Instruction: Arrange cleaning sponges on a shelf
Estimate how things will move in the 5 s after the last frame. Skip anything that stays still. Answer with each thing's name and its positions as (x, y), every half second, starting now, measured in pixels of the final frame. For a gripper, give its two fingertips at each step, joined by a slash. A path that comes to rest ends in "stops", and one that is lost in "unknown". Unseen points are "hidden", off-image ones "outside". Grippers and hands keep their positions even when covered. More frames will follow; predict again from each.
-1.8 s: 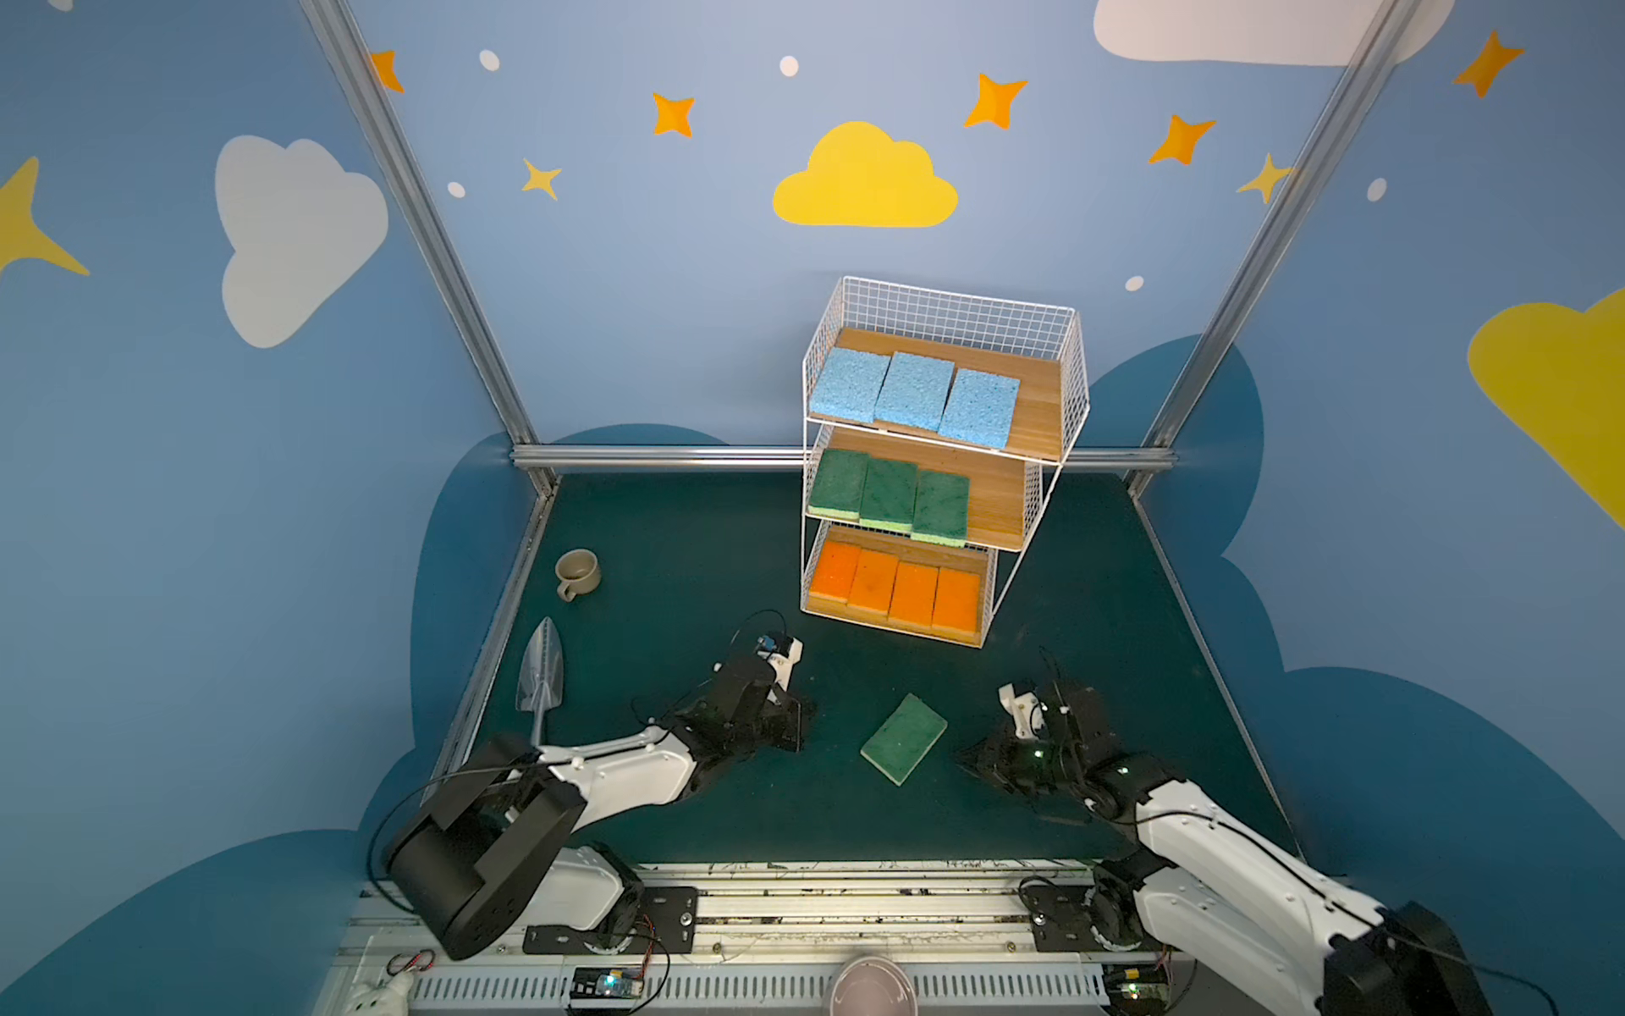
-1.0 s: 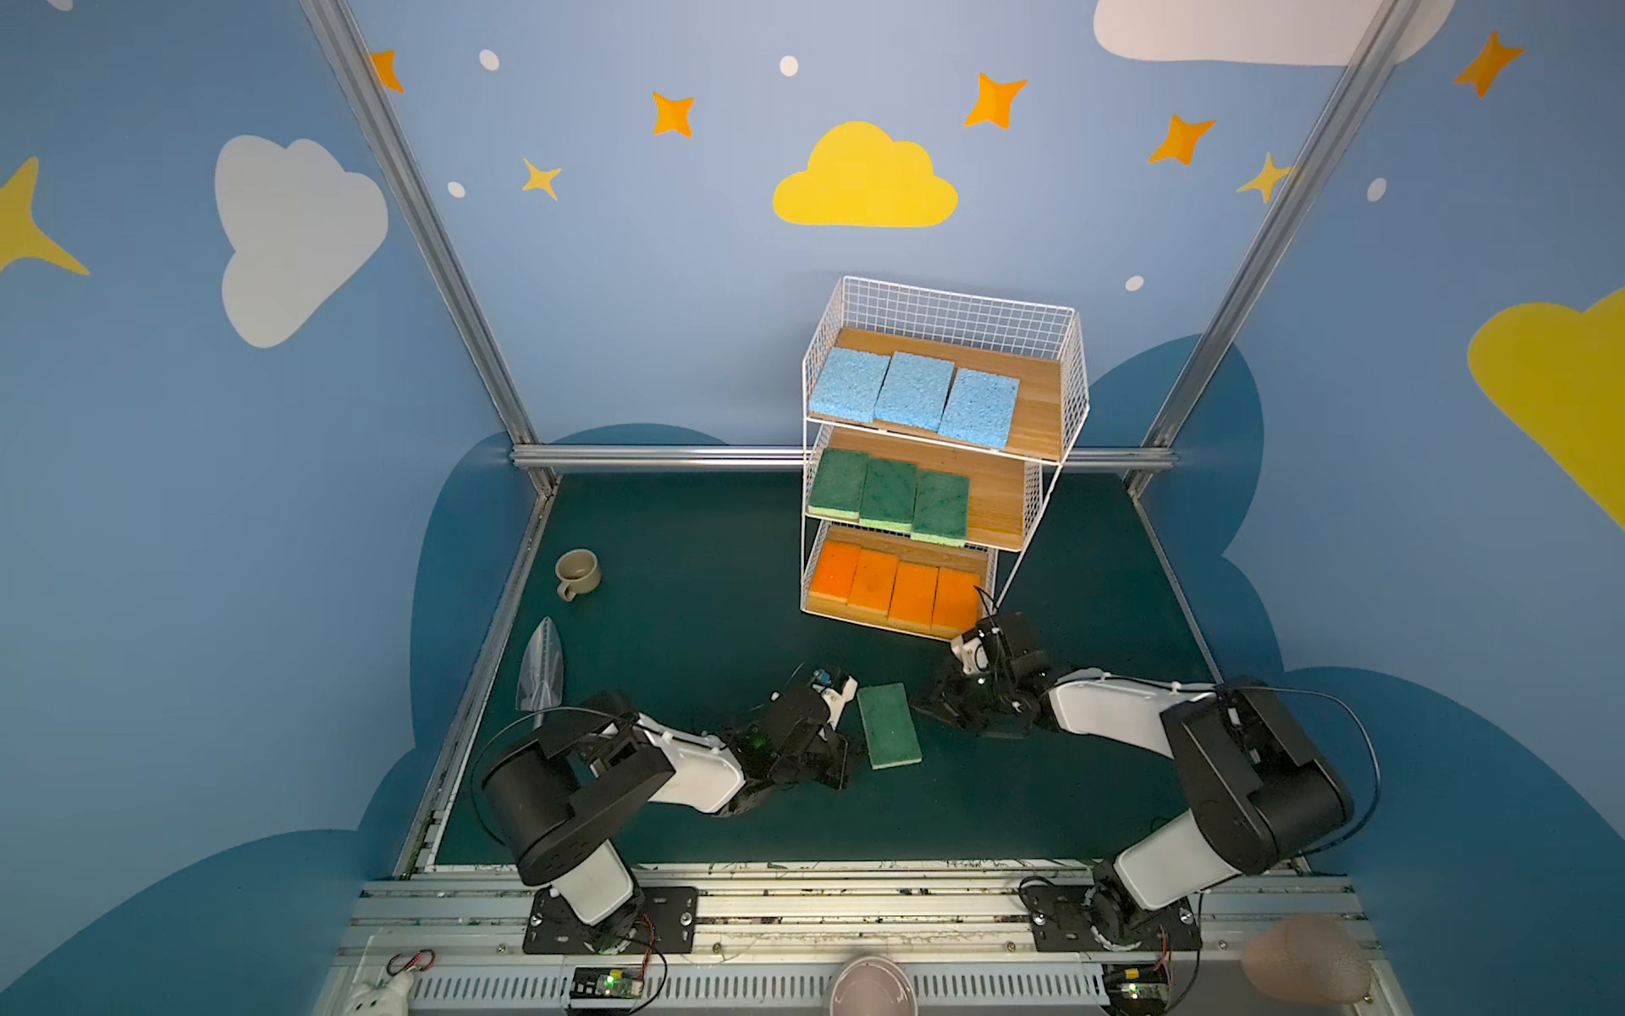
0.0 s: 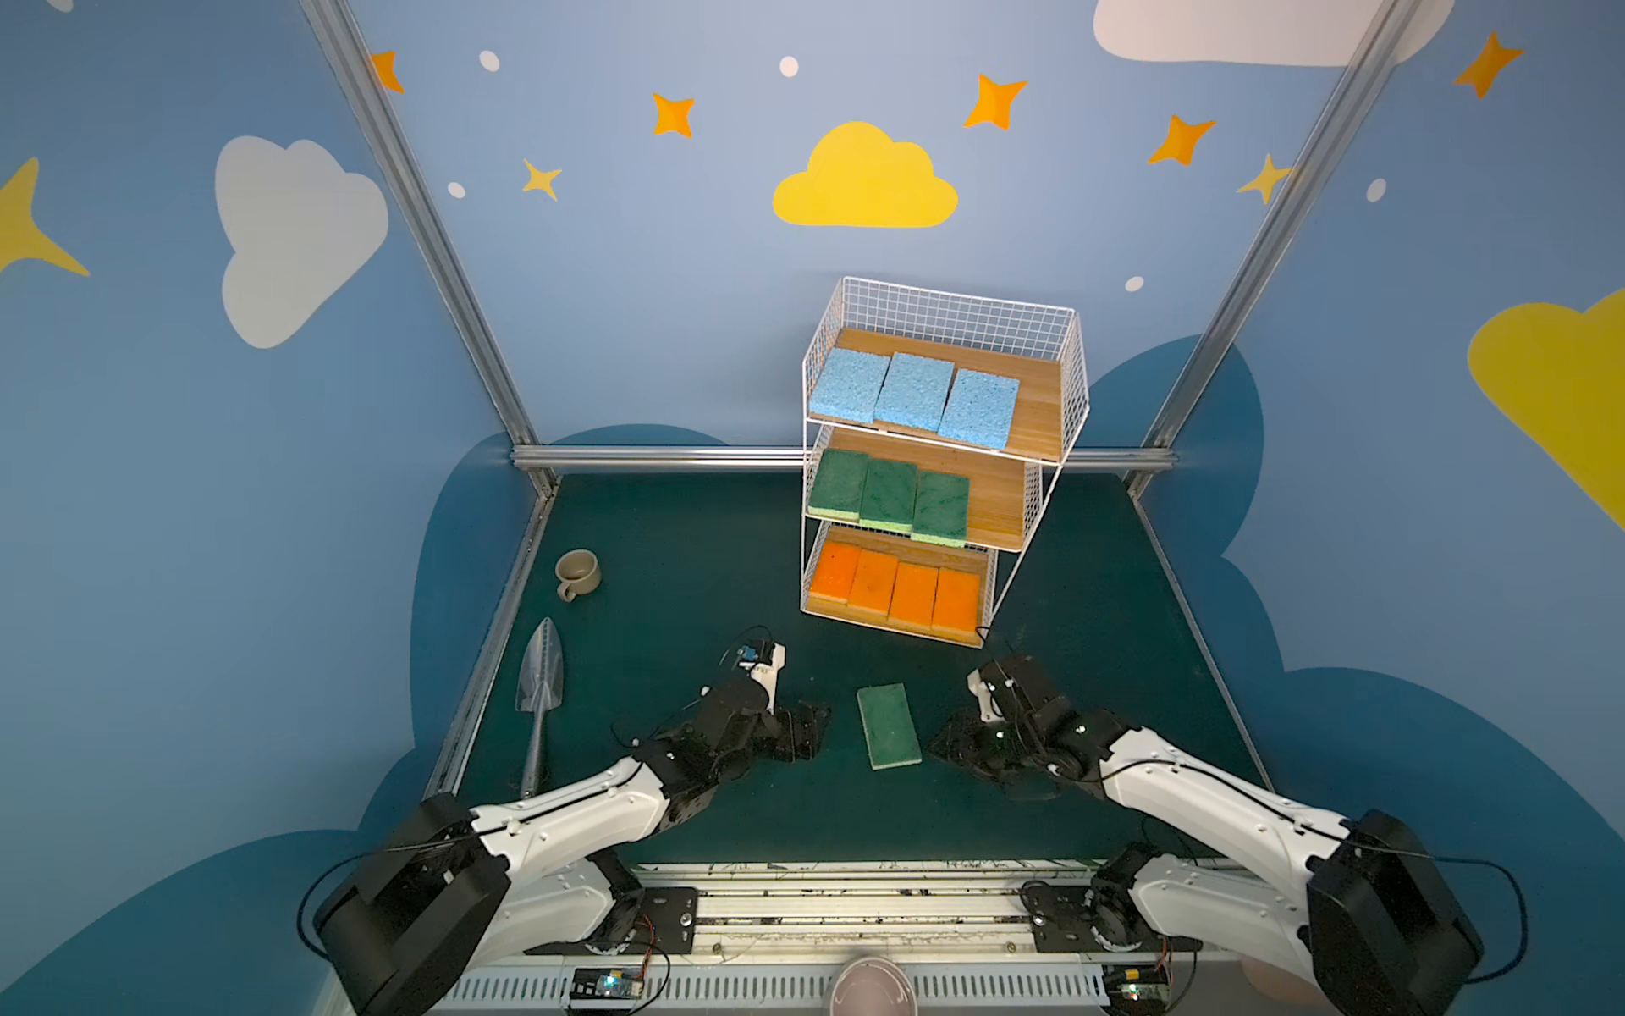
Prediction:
green sponge: (889, 724) (870, 724) (851, 724) (842, 719) (846, 719) (848, 719) (853, 713) (875, 669) (938, 572) (972, 529) (984, 523)
left gripper: (823, 749)/(828, 711) (810, 765)/(818, 726) (797, 780)/(807, 742) (806, 772)/(809, 741) (825, 750)/(821, 724) (828, 745)/(821, 724) (832, 735)/(825, 718) (851, 695)/(843, 679) (918, 614)/(909, 595) (967, 580)/(956, 556) (1001, 576)/(987, 547)
right gripper: (934, 754)/(932, 737) (894, 756)/(889, 739) (853, 757)/(845, 742) (853, 751)/(841, 734) (902, 730)/(890, 710) (943, 719)/(933, 697) (970, 716)/(959, 693) (1000, 710)/(990, 685) (1016, 698)/(1007, 675) (1023, 692)/(1016, 669) (1026, 690)/(1022, 667)

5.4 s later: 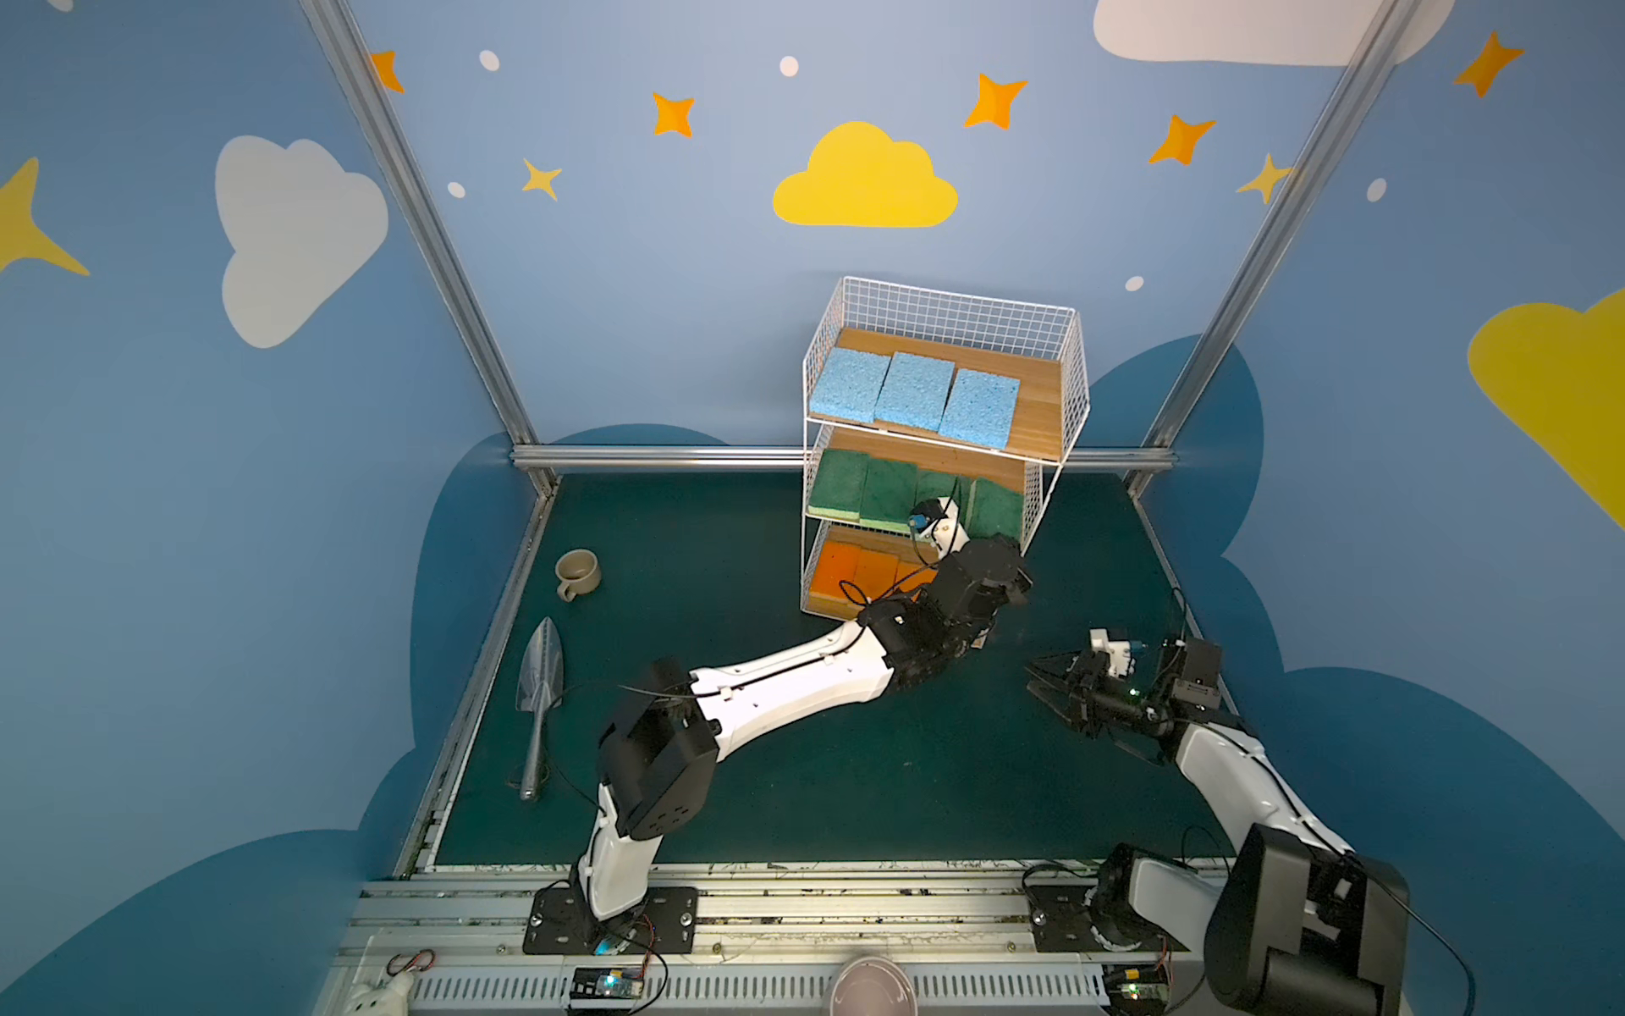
green sponge: (993, 518) (993, 521) (993, 521) (993, 521) (993, 521) (1004, 521) (1027, 521) (1040, 521) stops
white wire three-tier shelf: (934, 457) (934, 457) (934, 457) (934, 457) (934, 457) (944, 458) (960, 464) (967, 472) stops
left gripper: (1026, 574)/(1011, 541) (1061, 556)/(1054, 516) (902, 582)/(916, 528) (828, 577)/(839, 537) (801, 564)/(806, 531) (818, 565)/(825, 533) (842, 593)/(859, 563) (852, 618)/(875, 589) (858, 632)/(881, 602) stops
right gripper: (1028, 688)/(1026, 665) (1031, 683)/(1028, 658) (1036, 662)/(1021, 636) (1029, 630)/(1014, 606) (1029, 604)/(1017, 582) (1041, 588)/(1033, 566) (1063, 577)/(1059, 552) (1083, 587)/(1077, 558) (1098, 616)/(1087, 582) (1090, 600)/(1087, 559) (1062, 573)/(1064, 532)

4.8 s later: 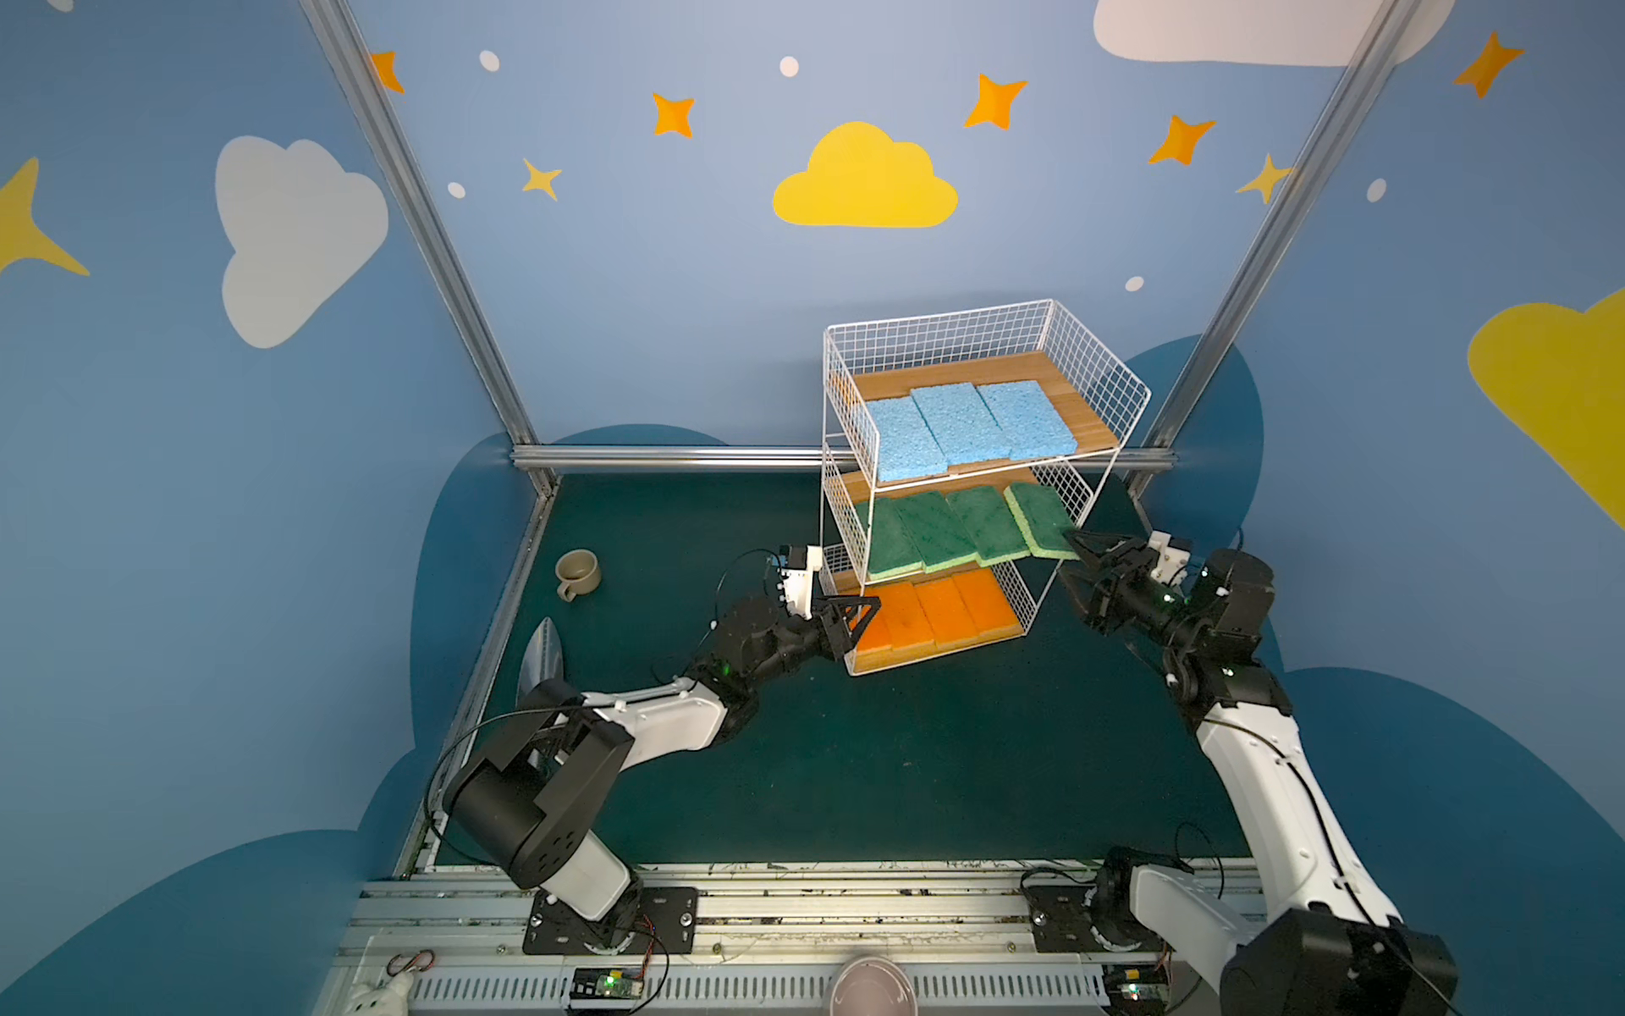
right gripper: (1061, 577)/(1066, 533) (1064, 566)/(1059, 528) (1072, 561)/(1064, 528) (1064, 554)/(1054, 519) (1064, 554)/(1056, 508) (1059, 574)/(1052, 535) (1061, 576)/(1053, 548) (1033, 585)/(1021, 560) (1026, 582)/(1013, 555) (1021, 579)/(1007, 552) (1021, 579)/(1001, 549)

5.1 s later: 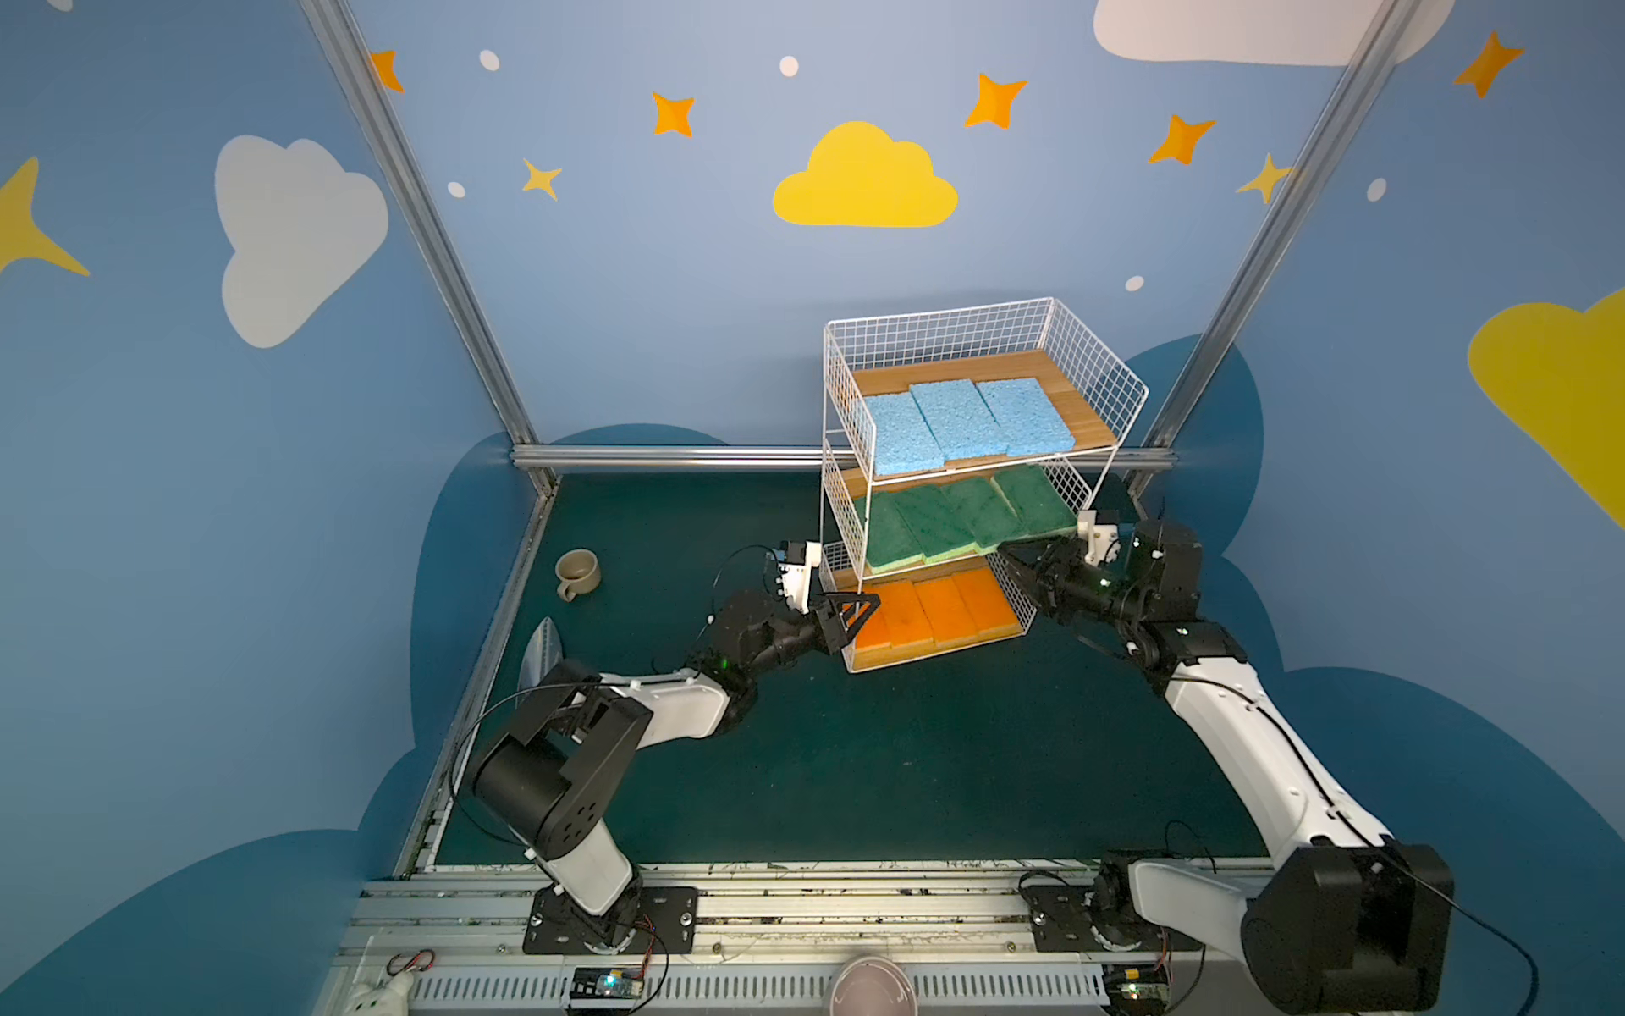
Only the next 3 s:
left gripper: (856, 627)/(881, 597) (828, 579)/(845, 546) (808, 584)/(812, 546) (741, 603)/(740, 563) (702, 631)/(697, 594) (698, 645)/(696, 609) (694, 659)/(694, 623)
right gripper: (1021, 579)/(1000, 549) (1011, 607)/(995, 582) (1058, 625)/(1049, 597) (1065, 646)/(1073, 616) (1056, 647)/(1065, 617) (1045, 646)/(1052, 617) (1034, 645)/(1039, 617)

